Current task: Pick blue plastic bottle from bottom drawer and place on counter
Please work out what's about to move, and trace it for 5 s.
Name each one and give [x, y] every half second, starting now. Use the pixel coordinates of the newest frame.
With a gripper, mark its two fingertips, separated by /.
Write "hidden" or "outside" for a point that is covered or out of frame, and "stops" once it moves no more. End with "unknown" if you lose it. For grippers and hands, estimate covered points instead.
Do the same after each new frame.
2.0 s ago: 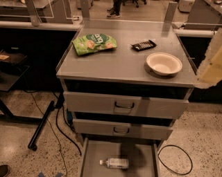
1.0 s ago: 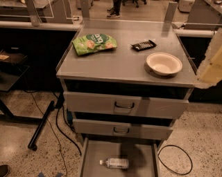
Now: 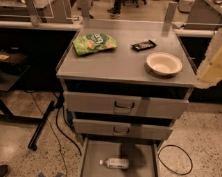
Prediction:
robot gripper with yellow fingers: [195, 85]/[203, 0] [195, 85]/[203, 0] [195, 85]/[203, 0] [194, 81]/[201, 3] [191, 70]/[197, 12] [189, 60]/[193, 21] [188, 47]/[190, 31] [189, 41]/[190, 36] stops

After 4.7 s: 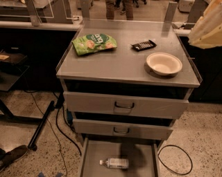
robot gripper with yellow fingers: [189, 43]/[189, 37] [189, 43]/[189, 37] [189, 54]/[191, 27] [190, 70]/[194, 11] [193, 80]/[200, 0] [194, 97]/[200, 9] [195, 129]/[199, 46] [195, 156]/[196, 81] [181, 169]/[182, 99] [167, 175]/[168, 111] [158, 176]/[160, 121]

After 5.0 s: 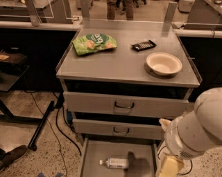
robot gripper with yellow fingers: [158, 176]/[160, 121] [147, 175]/[154, 123] [141, 176]/[150, 128] [138, 176]/[147, 135] [137, 176]/[146, 137] [133, 176]/[143, 141] [132, 176]/[142, 143] [131, 176]/[141, 144] [129, 175]/[138, 144] [129, 175]/[138, 145] [128, 176]/[140, 149]

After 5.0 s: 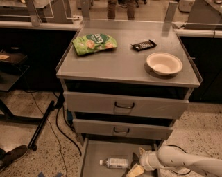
robot gripper with yellow fingers: [128, 176]/[140, 149] [126, 176]/[138, 148] [125, 175]/[136, 148] [123, 174]/[134, 147] [121, 174]/[131, 147] [119, 176]/[126, 147] [118, 176]/[124, 147] [118, 176]/[124, 147] [118, 176]/[124, 147] [118, 176]/[123, 148] [117, 176]/[123, 149]

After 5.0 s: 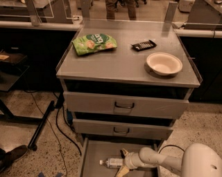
clear plastic bottle with blue label: [115, 163] [115, 163] [115, 163] [114, 163] [115, 163] [115, 162] [116, 162] [119, 162] [123, 164] [125, 159] [127, 155]
robot gripper with yellow fingers: [117, 176]/[123, 149] [117, 176]/[122, 150] [116, 174]/[121, 152] [115, 170]/[118, 156] [116, 168]/[119, 157] [117, 168]/[120, 157] [118, 167]/[121, 156] [121, 168]/[126, 157] [125, 171]/[130, 159] [127, 167]/[133, 155] [129, 163]/[135, 150]

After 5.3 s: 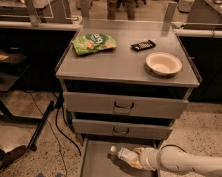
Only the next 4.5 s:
clear plastic bottle with blue label: [126, 155] [131, 147] [136, 141] [138, 138] [142, 132] [142, 127] [145, 115] [147, 96] [148, 85] [148, 71]
robot gripper with yellow fingers: [128, 163]/[135, 150] [133, 156]/[140, 143] [138, 150]/[145, 137] [140, 148]/[147, 134] [144, 142]/[152, 127] [144, 138]/[153, 123] [146, 126]/[156, 110] [150, 107]/[160, 91] [151, 97]/[162, 80] [150, 83]/[160, 66]

